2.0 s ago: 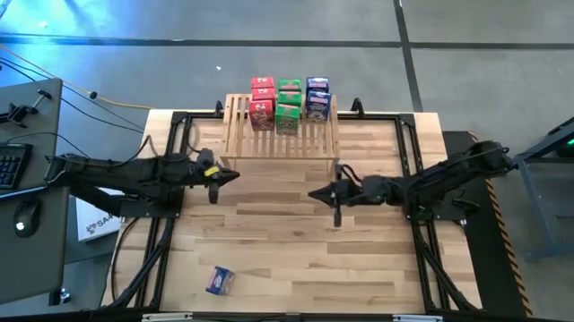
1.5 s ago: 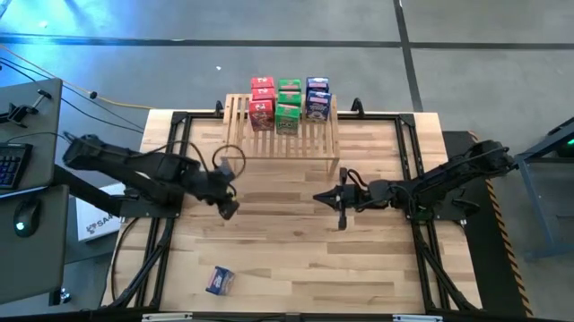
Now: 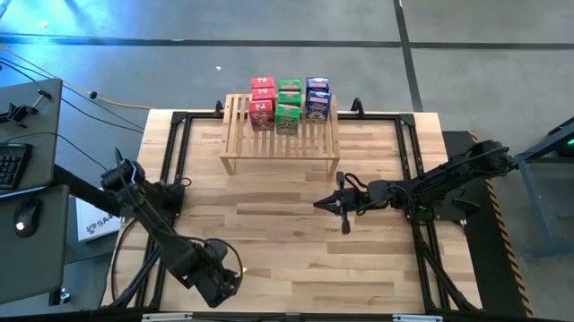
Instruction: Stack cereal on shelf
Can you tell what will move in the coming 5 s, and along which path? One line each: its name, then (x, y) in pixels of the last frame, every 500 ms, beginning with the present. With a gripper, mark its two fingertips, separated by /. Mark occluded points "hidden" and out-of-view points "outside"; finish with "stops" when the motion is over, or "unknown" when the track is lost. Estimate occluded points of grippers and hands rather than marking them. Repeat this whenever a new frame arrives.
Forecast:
blue cereal box: hidden hidden (234, 240) (261, 217) (268, 216) stops
robot's left gripper: (209, 276)/(225, 283) (220, 266)/(229, 273) (239, 226)/(245, 235) (269, 203)/(271, 213) (272, 206)/(274, 216) (274, 204)/(277, 217) (273, 194)/(275, 208) (268, 196)/(269, 207) (261, 196)/(262, 205) (262, 192)/(262, 194) (254, 184)/(254, 184)

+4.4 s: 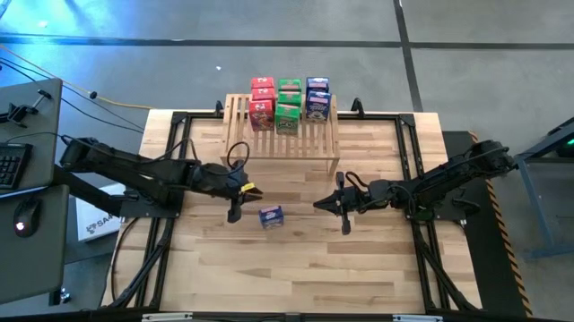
blue cereal box: (272, 217) (272, 217) (272, 217) (272, 217) (272, 217) (272, 217) (272, 218) (272, 218) (272, 218) (271, 217) (282, 199)
robot's left gripper: (262, 193)/(262, 197) (256, 187)/(256, 187) (249, 178)/(249, 178) (244, 172)/(244, 172) stops
robot's right gripper: (313, 205)/(313, 205) (313, 204)/(313, 203) (299, 209)/(300, 197) (282, 213)/(283, 193) (273, 220)/(272, 200) (266, 223)/(266, 204) (272, 225)/(272, 206) (274, 224)/(274, 210) (274, 222)/(273, 212) (273, 224)/(272, 214) (285, 203)/(284, 192)

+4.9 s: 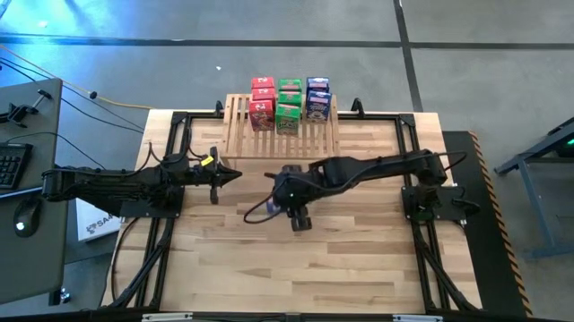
blue cereal box: (279, 207) (296, 170) (303, 152) (310, 135) (316, 121) stops
robot's right gripper: (282, 211)/(281, 199) (299, 176)/(299, 163) (313, 130)/(315, 119) (313, 130)/(315, 120) (317, 124)/(321, 111) (322, 118)/(327, 104) (320, 138)/(321, 135) (317, 129)/(317, 128) (318, 126)/(318, 126) (312, 142)/(312, 142) (335, 161)/(335, 161)

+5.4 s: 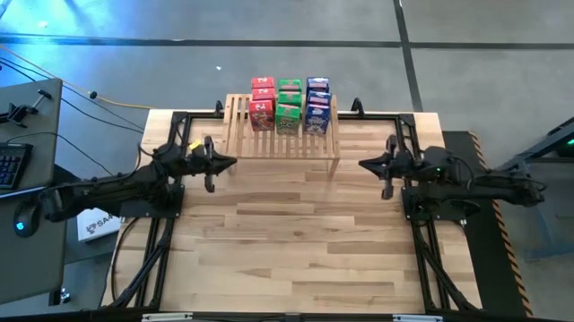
robot's left gripper: (237, 161)/(237, 161) (233, 154)/(233, 154) (230, 148)/(230, 148) (229, 147)/(229, 147) stops
robot's right gripper: (358, 162)/(358, 162) (373, 159)/(373, 159) (367, 159)/(367, 159) (364, 159)/(364, 159) (364, 159)/(364, 159) (362, 161)/(362, 161) stops

